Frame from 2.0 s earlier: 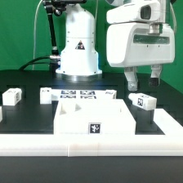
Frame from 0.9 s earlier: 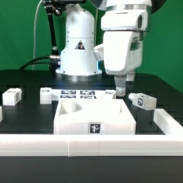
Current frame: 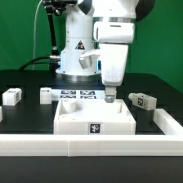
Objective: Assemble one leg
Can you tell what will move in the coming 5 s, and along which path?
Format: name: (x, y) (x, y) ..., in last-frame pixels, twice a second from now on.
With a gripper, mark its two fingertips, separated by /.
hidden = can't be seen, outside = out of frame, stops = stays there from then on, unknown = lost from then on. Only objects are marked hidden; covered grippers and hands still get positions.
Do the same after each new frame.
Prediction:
white square tabletop: (94, 117) (94, 117) (94, 117) (94, 117) (93, 118) (95, 118) (112, 120) (127, 125) (130, 126) stops
gripper: (111, 101)/(110, 94) (99, 101)/(98, 93) (95, 107)/(95, 99) (92, 111)/(92, 104) (92, 108)/(92, 107) (92, 108)/(92, 107) (108, 110)/(107, 110) (118, 115)/(118, 114) (120, 117)/(119, 115) (122, 121)/(117, 111) (124, 117)/(120, 107)

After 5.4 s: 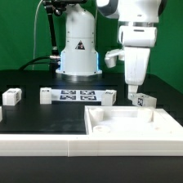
white table leg with tags: (144, 101) (144, 101) (144, 101) (144, 101) (144, 101) (144, 101) (144, 101) (144, 101) (143, 101) (143, 98) (144, 82)
gripper: (133, 97)/(133, 90) (132, 97)/(137, 90) (139, 96)/(155, 92) (140, 96)/(158, 92) (144, 95)/(161, 90) (140, 97)/(157, 93) (139, 99)/(156, 95) (136, 104)/(154, 100) (140, 104)/(150, 101) (141, 103)/(149, 101) (142, 78)/(151, 76)

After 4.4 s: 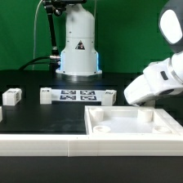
white table leg with tags: (143, 102) (144, 82) (145, 79) (140, 75) (140, 79) (151, 77) (146, 79) (153, 83) (164, 86) (166, 90) (167, 100)
gripper: (141, 103)/(149, 102) (143, 82)/(151, 80) (144, 81)/(152, 79) (138, 72)/(147, 70) (136, 75)/(146, 74) (144, 72)/(156, 71) (141, 74)/(153, 73) (145, 78)/(158, 77) (163, 81)/(177, 79) (159, 82)/(172, 81) (160, 95)/(173, 94)

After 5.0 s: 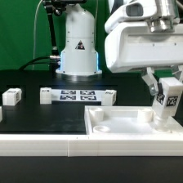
white square tabletop: (130, 126) (129, 126) (128, 126) (126, 125) stops
white table leg with tags: (167, 100) (167, 105) (167, 110) (163, 111) (161, 112) stops
gripper: (160, 95)/(173, 94) (159, 98)/(173, 97) (159, 104)/(173, 102) (155, 103)/(168, 103) (148, 104)/(172, 103) (145, 104)/(174, 102) (146, 90)/(176, 88) (152, 94)/(181, 89) (151, 98)/(181, 90) (150, 102)/(180, 95) (147, 106)/(177, 99)

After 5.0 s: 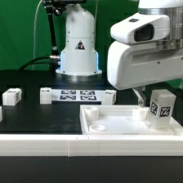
white square tabletop: (125, 125) (129, 124) stops
gripper: (147, 106)/(177, 99) (155, 104)/(169, 101) (154, 104)/(169, 103) (157, 103)/(172, 104) (157, 103)/(173, 104) (149, 100)/outside (150, 101)/(181, 98) (153, 101)/(176, 98) (158, 100)/(171, 99) (155, 101)/(172, 101) (153, 99)/(168, 102)

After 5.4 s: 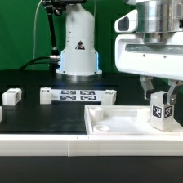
gripper: (153, 100)/(166, 103) (147, 99)/(177, 105) (147, 101)/outside (151, 104)/outside (151, 105)/(181, 101) (158, 104)/(172, 102) (155, 104)/(172, 104) (155, 104)/(171, 106) (157, 103)/(169, 106) (147, 103)/(178, 108) (150, 104)/outside

